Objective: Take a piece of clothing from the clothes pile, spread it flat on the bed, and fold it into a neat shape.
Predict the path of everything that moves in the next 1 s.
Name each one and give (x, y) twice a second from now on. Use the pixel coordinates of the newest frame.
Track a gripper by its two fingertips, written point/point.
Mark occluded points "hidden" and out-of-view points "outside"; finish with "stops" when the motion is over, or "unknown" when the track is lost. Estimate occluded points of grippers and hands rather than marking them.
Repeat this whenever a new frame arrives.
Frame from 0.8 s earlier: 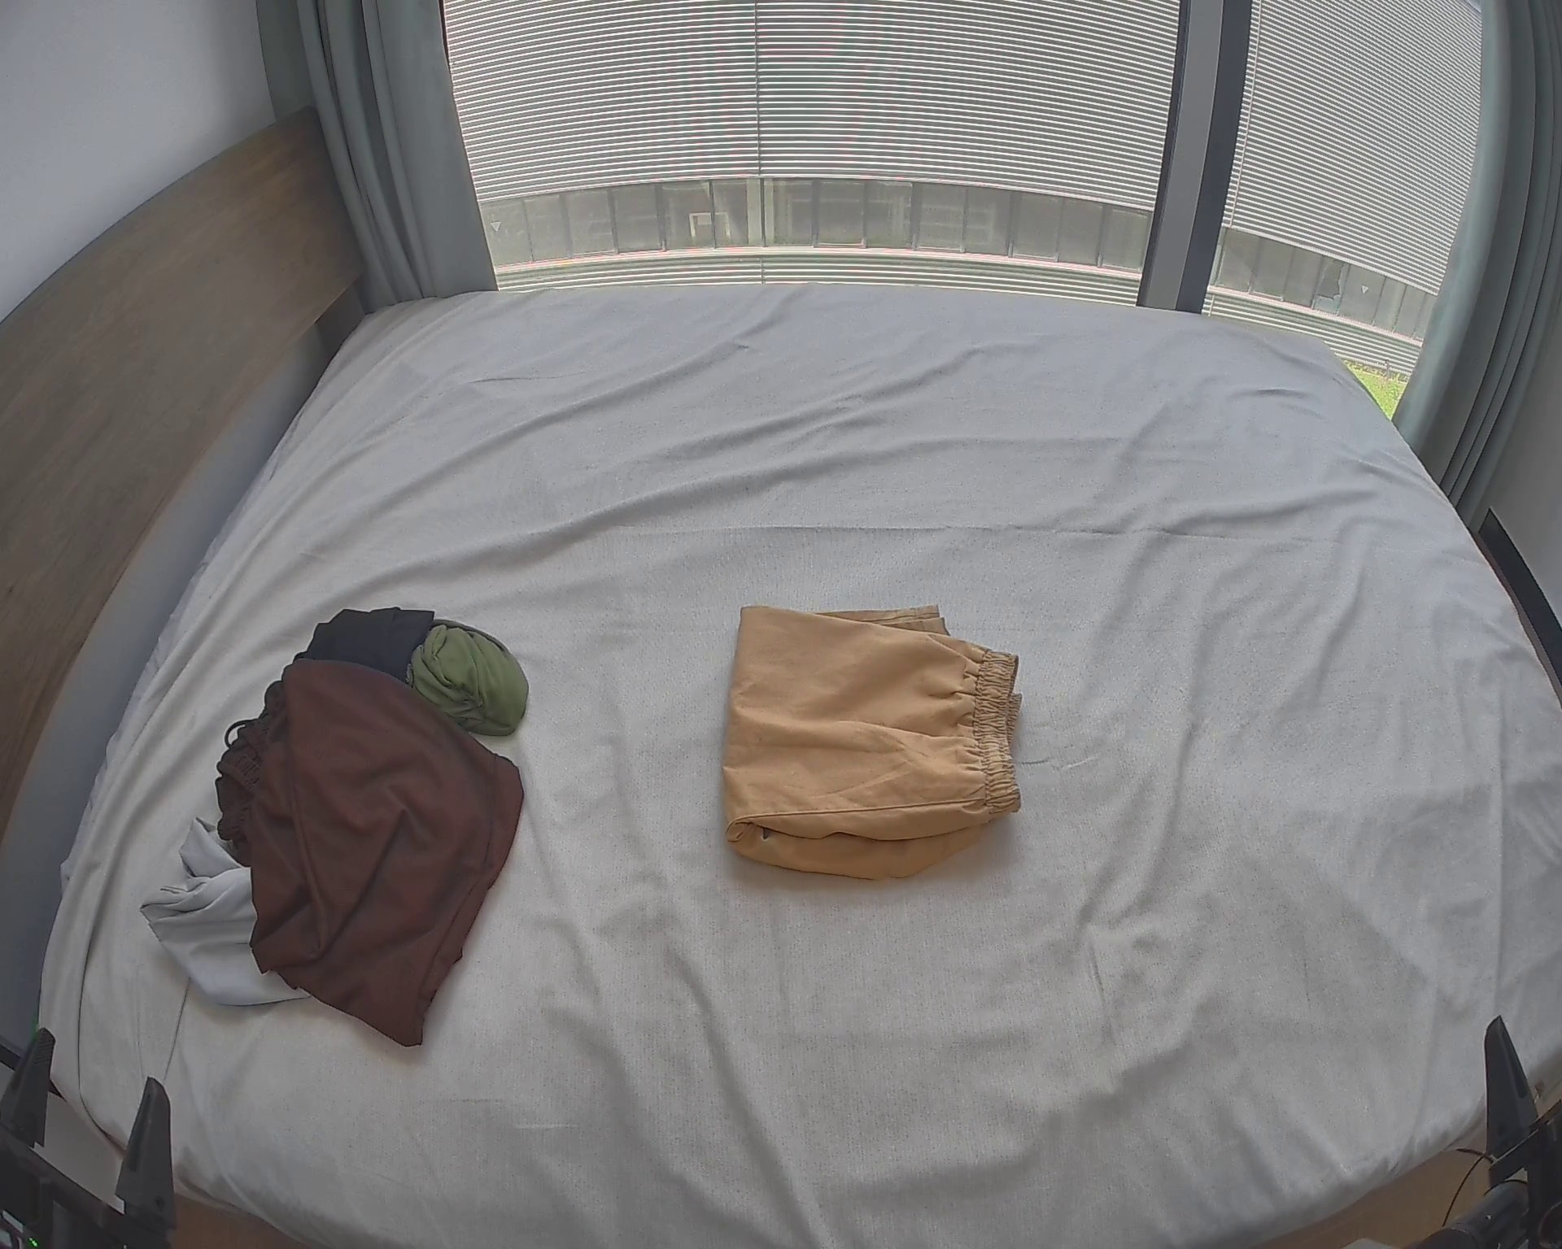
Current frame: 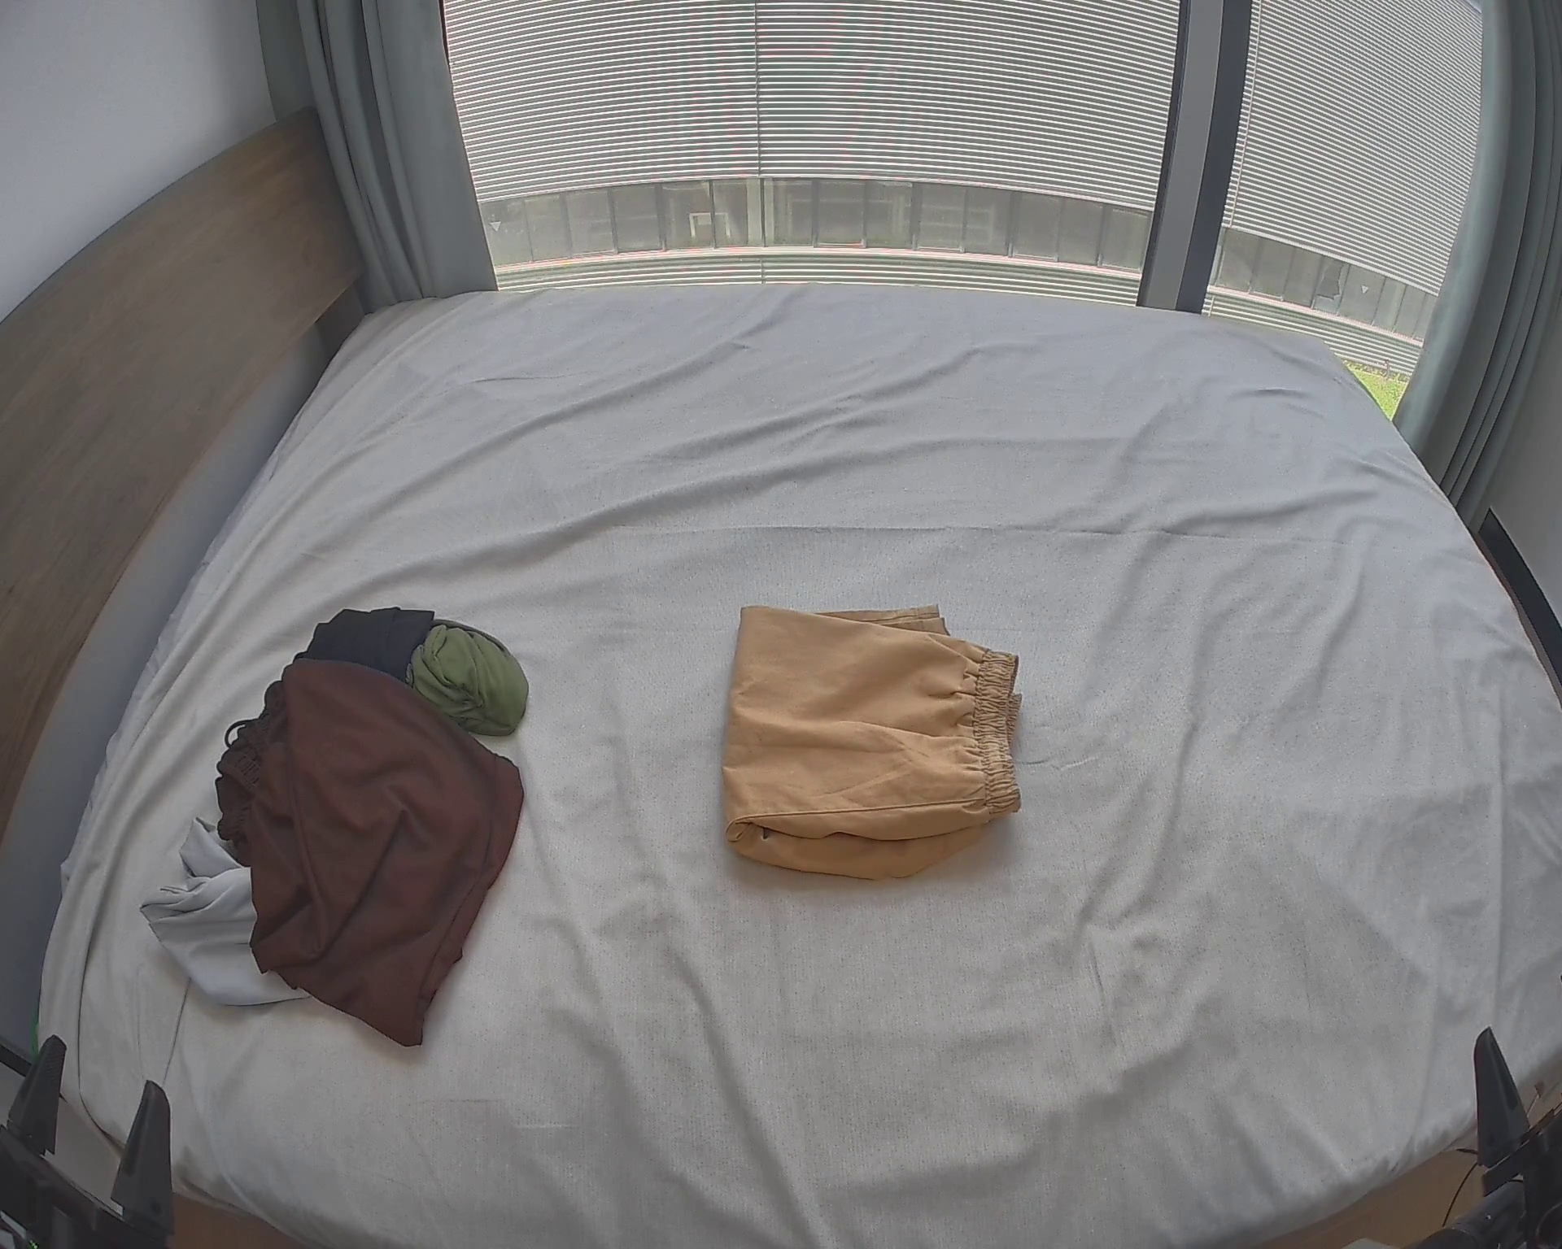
robot's left gripper: (60, 1038)/(152, 1085) (59, 1038)/(172, 1101) (69, 1045)/(181, 1109)

